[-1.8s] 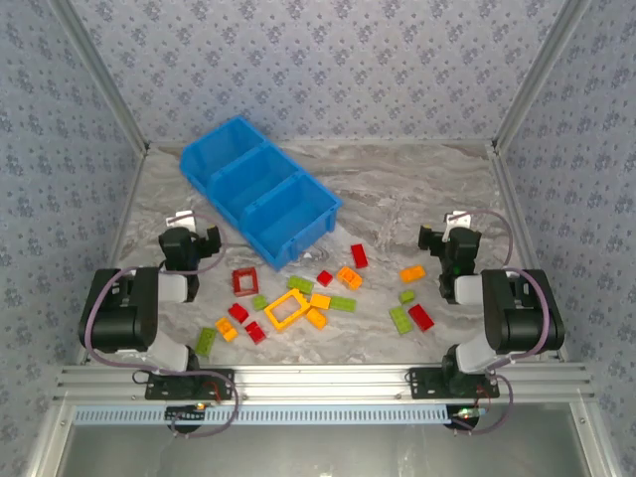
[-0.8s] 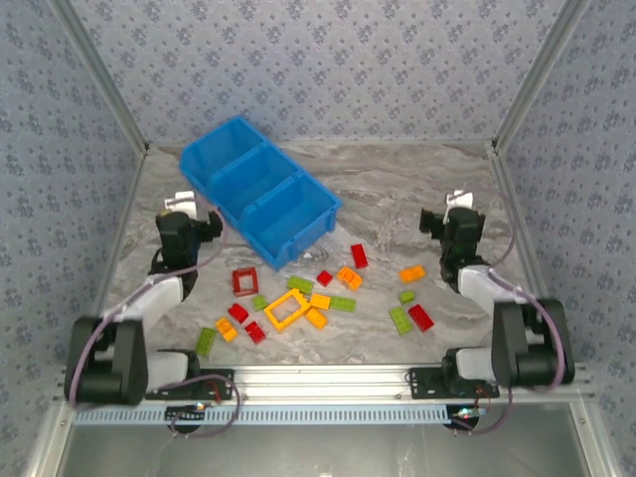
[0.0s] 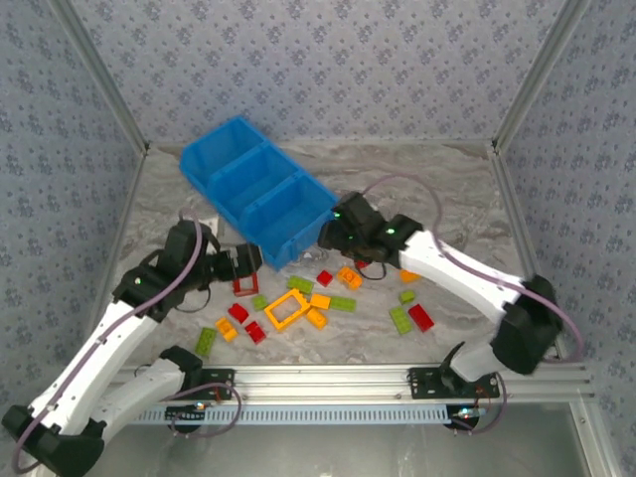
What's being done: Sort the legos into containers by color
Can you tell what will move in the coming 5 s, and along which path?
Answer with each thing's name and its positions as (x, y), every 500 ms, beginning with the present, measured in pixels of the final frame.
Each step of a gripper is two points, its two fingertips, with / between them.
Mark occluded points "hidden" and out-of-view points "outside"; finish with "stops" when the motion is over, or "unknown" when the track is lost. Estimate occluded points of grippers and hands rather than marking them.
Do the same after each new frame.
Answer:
blue three-compartment bin: (259, 191) (259, 191) (261, 191) (284, 190) (307, 190) (327, 190) stops
robot's left gripper: (222, 261)/(255, 253) (219, 276)/(250, 268) (223, 276)/(253, 268) (229, 272)/(259, 264) (231, 271)/(261, 263) (238, 270)/(268, 262) (241, 268)/(270, 261) (241, 277)/(262, 271) (248, 275)/(263, 272) (251, 278)/(262, 276) (254, 276)/(255, 276)
robot's right gripper: (327, 237)/(352, 247) (296, 236)/(316, 245) (305, 225)/(314, 229) (326, 208)/(331, 211) (380, 187)/(383, 188) (408, 181)/(409, 182) (412, 178)/(414, 178) (409, 178)/(424, 181) (333, 235)/(351, 229) (299, 287)/(315, 274) (297, 284)/(313, 272)

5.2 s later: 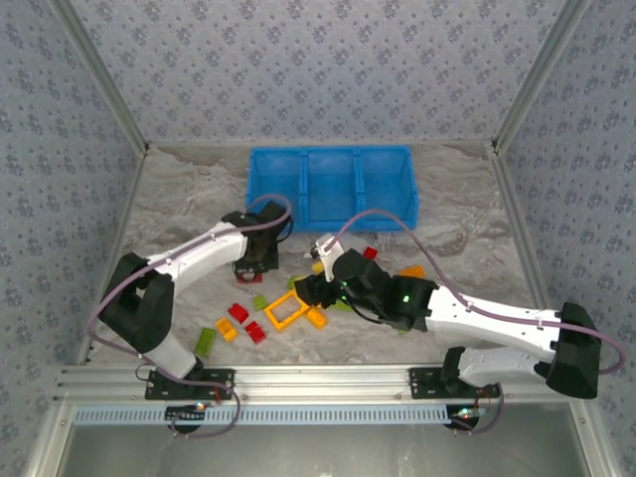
red window frame lego: (248, 269) (277, 185) (273, 188) stops
robot's left gripper: (258, 267)/(258, 267) (285, 182)/(286, 182) (281, 184)/(281, 184) (280, 184)/(281, 184) (274, 183)/(285, 184) (274, 177)/(298, 176) (279, 274)/(302, 277) (282, 275)/(304, 276) (283, 275)/(305, 277) (324, 275)/(346, 282) (370, 213)/(397, 221)
robot's right gripper: (297, 280)/(314, 268) (302, 240)/(322, 230) (300, 229)/(321, 220) (302, 234)/(322, 226) (322, 245)/(343, 240) (375, 294)/(398, 296) (386, 317)/(409, 320) (390, 318)/(413, 321) (395, 321)/(411, 323) (387, 283)/(395, 285) (381, 193)/(387, 195)

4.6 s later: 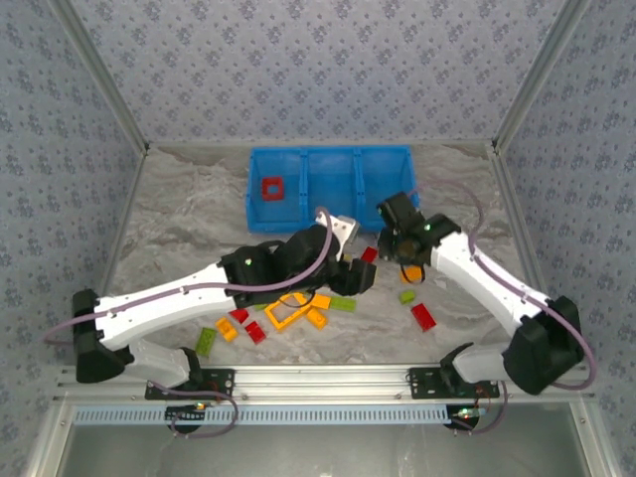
orange window frame lego: (287, 309) (287, 309) (287, 309) (287, 309) (287, 309) (287, 309) (289, 301) (306, 256) (327, 197) (324, 182) (325, 185)
robot's left gripper: (347, 260)/(371, 269) (377, 210)/(404, 218) (378, 210)/(404, 217) (315, 250)/(336, 255) (283, 304)/(299, 313) (284, 315)/(294, 322) (289, 317)/(293, 319) (313, 255)/(316, 256) (343, 189)/(346, 190) (332, 184)/(335, 184) (331, 184)/(333, 184)
robot's right gripper: (388, 251)/(395, 253) (380, 185)/(387, 187) (382, 185)/(397, 187) (380, 164)/(396, 166) (343, 303)/(358, 294) (346, 316)/(362, 306) (345, 315)/(361, 305) (345, 283)/(363, 273) (366, 209)/(387, 207) (366, 199)/(387, 197) (363, 208)/(383, 207)

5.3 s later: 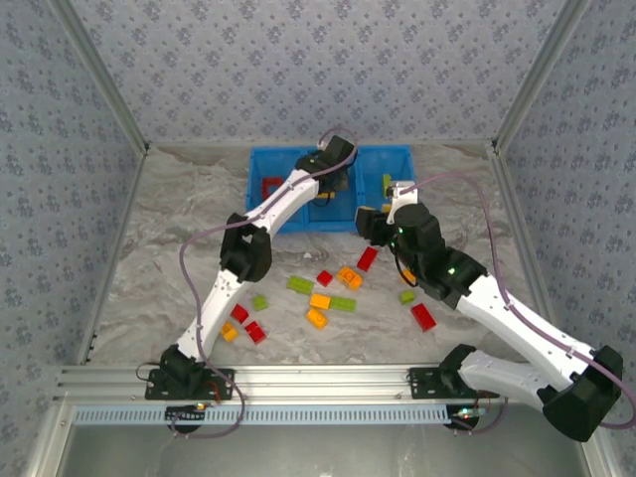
small green lego brick: (406, 296) (406, 296) (406, 296) (406, 296) (406, 296) (406, 296) (404, 296) (401, 295) hidden (384, 208) hidden
robot's left gripper: (331, 181)/(333, 181) (325, 182)/(335, 181) (332, 162)/(349, 160) (329, 226)/(354, 233) (329, 298)/(351, 311) (331, 300)/(352, 314) (331, 300)/(352, 314) (315, 304)/(336, 317) (316, 279)/(340, 289) (301, 262)/(327, 268) (257, 279)/(280, 275)
robot's right gripper: (363, 209)/(383, 208) (367, 212)/(388, 211) (384, 223)/(406, 225) (396, 276)/(424, 279) (393, 288)/(419, 293) (393, 297)/(419, 298) (389, 300)/(412, 299) (392, 299)/(405, 298) (395, 235)/(407, 236) (382, 207)/(395, 209) (377, 189)/(396, 191)

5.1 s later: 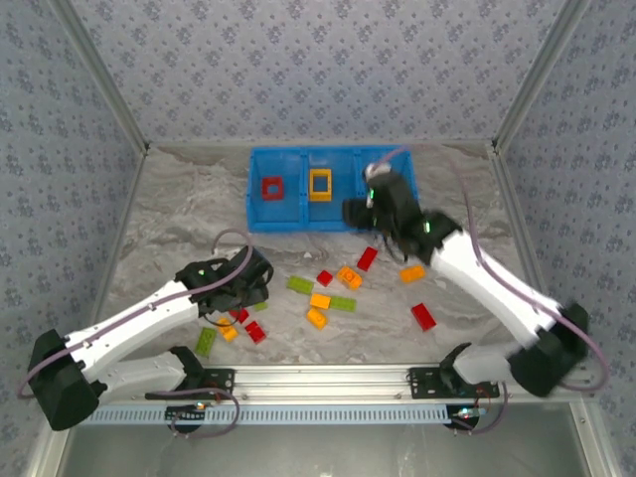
small red lego brick: (237, 312) (237, 312) (237, 312) (237, 312) (237, 312) (239, 313) (240, 311) hidden (283, 171) (291, 177) (293, 178)
robot's left gripper: (235, 296)/(258, 289) (226, 316)/(243, 304) (230, 313)/(245, 302) (226, 313)/(241, 300) (225, 317)/(241, 304) (233, 315)/(246, 304) (236, 312)/(244, 305) (262, 227)/(272, 223) (281, 169)/(289, 165) (280, 177)/(296, 171) (246, 172)/(264, 163)
robot's right gripper: (349, 206)/(372, 204) (313, 297)/(332, 285) (312, 294)/(332, 283) (312, 293)/(333, 283) (312, 294)/(332, 284) (307, 297)/(327, 286) (297, 303)/(315, 290) (311, 251)/(334, 243) (276, 203)/(301, 195) (264, 209)/(288, 198) (276, 223)/(300, 211)

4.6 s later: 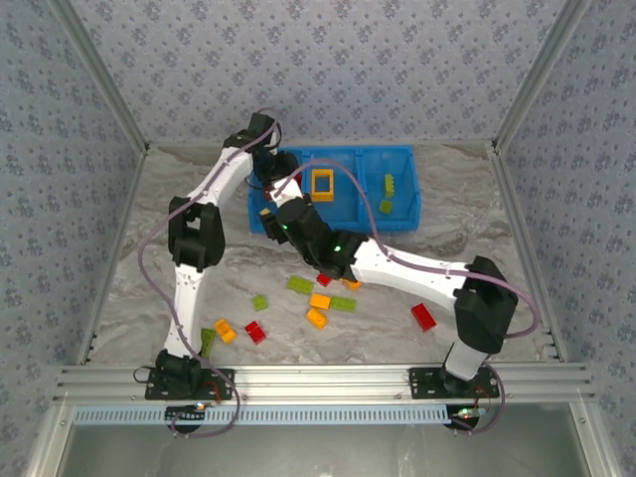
rounded orange lego brick: (316, 318) hidden hidden hidden hidden hidden hidden hidden (340, 196) (343, 202) (343, 202)
robot's left gripper: (279, 178)/(295, 172) (233, 178)/(253, 168) (217, 283)/(237, 272) (229, 289)/(248, 279) (230, 289)/(248, 279) (231, 287)/(249, 277) (255, 266)/(273, 258) (278, 229)/(298, 222) (278, 229)/(297, 223) (246, 277)/(266, 267) (235, 341)/(257, 327)
robot's right gripper: (268, 210)/(293, 199) (268, 239)/(291, 226) (280, 305)/(300, 292) (317, 322)/(339, 310) (312, 325)/(330, 314) (315, 320)/(325, 314) (323, 240)/(335, 238) (331, 190)/(341, 191) (332, 190)/(349, 191) (315, 182)/(337, 182) (297, 336)/(309, 315)

